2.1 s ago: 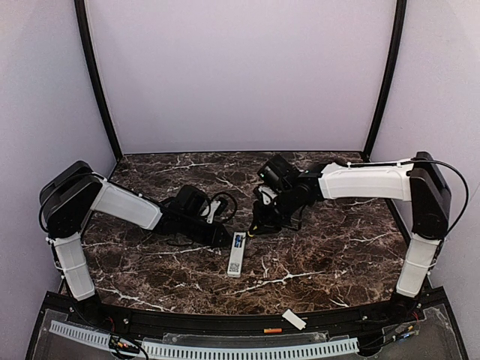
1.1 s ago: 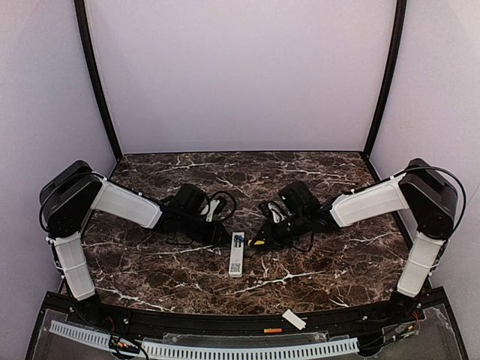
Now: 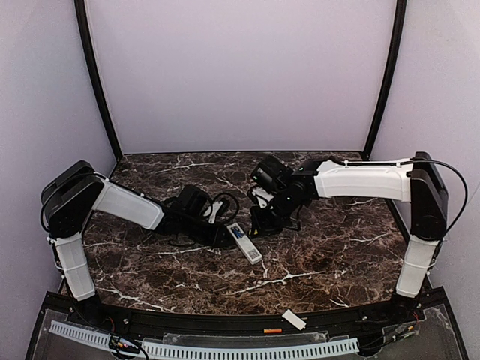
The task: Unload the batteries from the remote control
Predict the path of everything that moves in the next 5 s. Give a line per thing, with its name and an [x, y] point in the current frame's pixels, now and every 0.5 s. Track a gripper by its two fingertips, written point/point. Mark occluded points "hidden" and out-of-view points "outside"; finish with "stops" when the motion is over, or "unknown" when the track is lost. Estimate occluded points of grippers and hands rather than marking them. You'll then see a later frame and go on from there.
yellow-handled screwdriver: [251, 233] [249, 234] [249, 231] [250, 225] [250, 230] [250, 231] [252, 233] [251, 231] [251, 228] [250, 225] [253, 201]
robot's left gripper: [230, 242]/[233, 242] [229, 241]/[233, 242] [229, 240]/[233, 241] [228, 239]/[232, 240] [228, 239]/[232, 239] [228, 239]/[232, 240] [228, 239]/[232, 239] [228, 239]/[232, 240] [227, 239]/[231, 239] [219, 238]/[223, 239] [195, 216]/[217, 221]
robot's right gripper: [253, 236]/[257, 236] [249, 234]/[253, 234] [249, 234]/[254, 233] [251, 228]/[255, 227] [251, 233]/[254, 232] [250, 236]/[253, 235] [252, 237]/[254, 237] [251, 236]/[254, 235] [249, 233]/[252, 233] [249, 228]/[252, 228] [253, 211]/[256, 211]

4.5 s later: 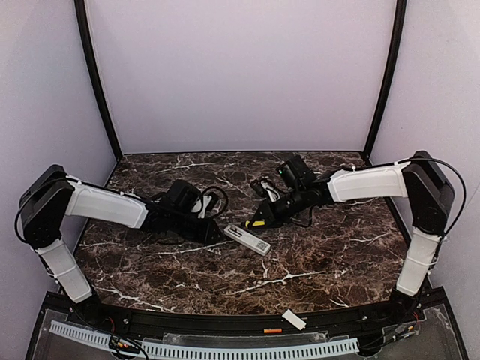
yellow-handled screwdriver: [250, 224] [254, 199] [258, 174] [249, 159] [237, 153] [234, 151] [229, 154] [208, 165] [180, 179] [159, 196] [149, 221]
robot's left gripper: [218, 237]/[223, 238] [193, 214]/[217, 220] [194, 195]/[213, 198] [214, 164]/[221, 162] [226, 149]/[228, 145] [230, 146]/[231, 145] [229, 146]/[229, 145] [206, 159]/[207, 158] [170, 165]/[173, 165] [155, 189]/[159, 190] [148, 215]/[152, 215]
robot's right gripper: [249, 228]/[252, 228] [253, 210]/[256, 210] [259, 175]/[261, 176] [249, 159]/[249, 160] [236, 158]/[236, 159] [233, 159]/[233, 161] [232, 161]/[232, 162] [235, 179]/[242, 177] [253, 184]/[270, 177] [261, 197]/[280, 189] [265, 207]/[284, 199]

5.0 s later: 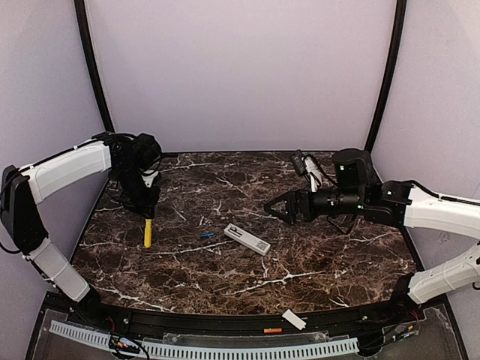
yellow-handled screwdriver: [149, 223] [156, 235] [162, 242] stops
robot's left gripper: [148, 216]/[152, 217] [156, 229]/[160, 229] [161, 234]/[165, 234] [156, 232]/[172, 232] [147, 210]/[174, 210] [127, 173]/[155, 176] [109, 175]/[137, 181] [104, 187]/[131, 191] [107, 191]/[132, 192] [110, 195]/[135, 197] [109, 193]/[135, 195]
robot's right gripper: [265, 207]/[285, 199] [268, 211]/[288, 203] [269, 213]/[289, 205] [270, 215]/[290, 206] [271, 215]/[292, 205] [275, 201]/[299, 189] [294, 180]/[321, 169] [329, 172]/[357, 167] [344, 181]/[371, 178] [350, 186]/[374, 183] [353, 188]/[377, 185]

